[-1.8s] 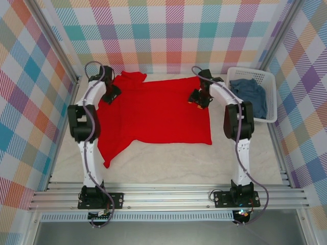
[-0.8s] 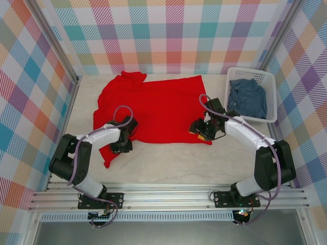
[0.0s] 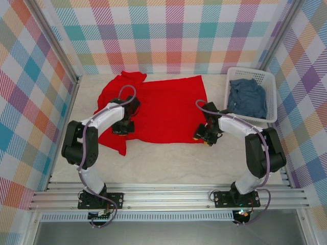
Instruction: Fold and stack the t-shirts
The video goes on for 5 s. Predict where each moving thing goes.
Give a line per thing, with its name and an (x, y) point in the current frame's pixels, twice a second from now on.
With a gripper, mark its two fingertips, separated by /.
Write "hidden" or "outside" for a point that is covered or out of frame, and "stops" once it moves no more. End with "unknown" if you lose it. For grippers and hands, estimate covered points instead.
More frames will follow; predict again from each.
robot's left gripper: (122, 134)/(122, 134) (113, 122)/(120, 124) (126, 138)/(136, 138) (128, 140)/(129, 140) (116, 130)/(116, 130) (106, 143)/(106, 143) (105, 157)/(105, 157) (91, 164)/(98, 160) (116, 157)/(121, 155) (118, 157)/(124, 156) (123, 157)/(123, 157)
robot's right gripper: (196, 139)/(204, 143) (194, 133)/(201, 136) (196, 131)/(204, 134) (198, 132)/(206, 135) (197, 132)/(204, 135) (197, 133)/(204, 136) (198, 135)/(205, 138) (198, 134)/(205, 137) stops

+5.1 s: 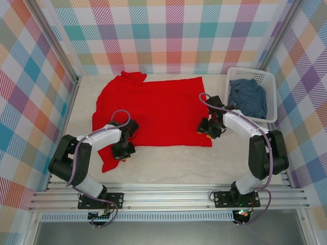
red t-shirt: (148, 116) (148, 117) (149, 118) (150, 118) (149, 121) (147, 123) (151, 118) stops
robot's left gripper: (125, 158)/(125, 158) (136, 161)/(136, 161) (133, 151)/(139, 148) (111, 137)/(115, 133) (115, 147)/(117, 144) (110, 144)/(113, 141) (117, 130)/(121, 126) (111, 165)/(117, 159) (115, 172)/(117, 170) (104, 155)/(104, 155) (102, 161)/(103, 161)
robot's right gripper: (200, 132)/(207, 135) (204, 132)/(211, 135) (205, 133)/(212, 136) (196, 125)/(202, 127) (199, 127)/(206, 129) (194, 128)/(201, 129) (200, 125)/(207, 128) (200, 119)/(208, 123) (199, 133)/(208, 137) (217, 141)/(222, 145) (216, 146)/(221, 150)

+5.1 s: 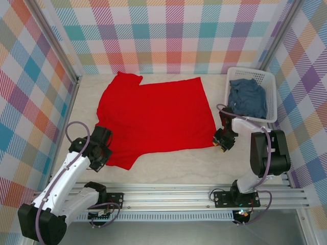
red t-shirt: (151, 119) (151, 119) (153, 123) (155, 128) (157, 128) (159, 124) (159, 122) (159, 122) stops
robot's left gripper: (103, 161)/(103, 161) (103, 161)/(103, 161) (102, 158)/(102, 158) (96, 164)/(96, 164) (101, 160)/(101, 160) (107, 130)/(107, 130) (108, 123)/(108, 123) (104, 122)/(104, 121) (104, 117)/(104, 117) (107, 112)/(107, 112) (109, 111)/(109, 111)
robot's right gripper: (216, 145)/(221, 149) (216, 143)/(219, 145) (218, 136)/(218, 136) (219, 154)/(219, 154) (223, 165)/(223, 165) (222, 147)/(222, 147) (220, 139)/(220, 139) (220, 137)/(220, 137) (220, 134)/(220, 134) (219, 131)/(219, 131) (219, 129)/(219, 129)

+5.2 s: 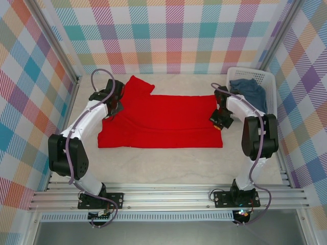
red t-shirt: (159, 119) (159, 119) (159, 119) (159, 119) (159, 119) (158, 119) (157, 131) (157, 135) stops
robot's left gripper: (110, 110)/(110, 110) (112, 108)/(113, 108) (98, 133)/(107, 125) (99, 152)/(105, 145) (102, 146)/(102, 145) (99, 143)/(99, 143) (97, 159)/(97, 159) (91, 159)/(96, 151) (118, 148)/(123, 141) (120, 151)/(124, 145) (122, 152)/(125, 147)
robot's right gripper: (218, 128)/(218, 128) (218, 127)/(219, 128) (216, 131)/(225, 136) (216, 149)/(224, 156) (217, 147)/(221, 150) (220, 144)/(220, 144) (222, 158)/(222, 158) (224, 159)/(229, 164) (211, 143)/(213, 144) (209, 143)/(210, 144) (209, 143)/(210, 144)

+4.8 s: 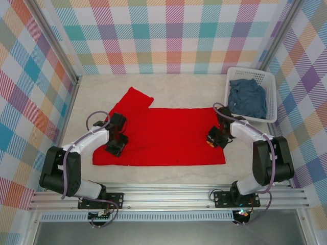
red t-shirt: (157, 135) (157, 135) (157, 135) (157, 135) (157, 135) (157, 135) (155, 137) (151, 142) stops
robot's left gripper: (120, 153)/(124, 147) (126, 143)/(126, 143) (140, 129)/(140, 129) (145, 128)/(145, 128) (125, 127)/(134, 123) (107, 154)/(111, 149) (100, 157)/(104, 153) (94, 163)/(97, 158) (85, 156)/(89, 148) (114, 107)/(120, 101) (118, 98)/(123, 93)
robot's right gripper: (209, 143)/(210, 144) (209, 142)/(210, 143) (209, 142)/(210, 143) (209, 143)/(210, 143) (209, 142)/(211, 144) (210, 149)/(212, 151) (210, 153)/(212, 155) (204, 160)/(207, 162) (205, 150)/(212, 155) (208, 114)/(213, 117) (208, 113)/(213, 116)

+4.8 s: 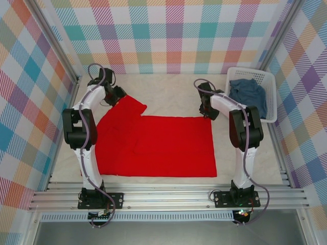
red t-shirt: (149, 144) (149, 144) (149, 144) (149, 144) (149, 145) (149, 147) (150, 151) (150, 155) stops
robot's left gripper: (118, 102)/(123, 97) (118, 96)/(124, 91) (118, 91)/(124, 87) (122, 94)/(128, 91) (125, 95)/(125, 94) (116, 96)/(116, 96) (96, 124)/(96, 124) (88, 146)/(88, 146) (88, 151)/(88, 151) (88, 158)/(88, 158) (88, 162)/(90, 160)
robot's right gripper: (207, 113)/(213, 116) (209, 115)/(212, 118) (209, 117)/(209, 117) (208, 117)/(208, 117) (208, 117)/(208, 117) (208, 116)/(208, 116) (212, 128)/(212, 128) (214, 144)/(214, 144) (213, 144)/(213, 144) (214, 147)/(214, 147) (212, 146)/(217, 148)

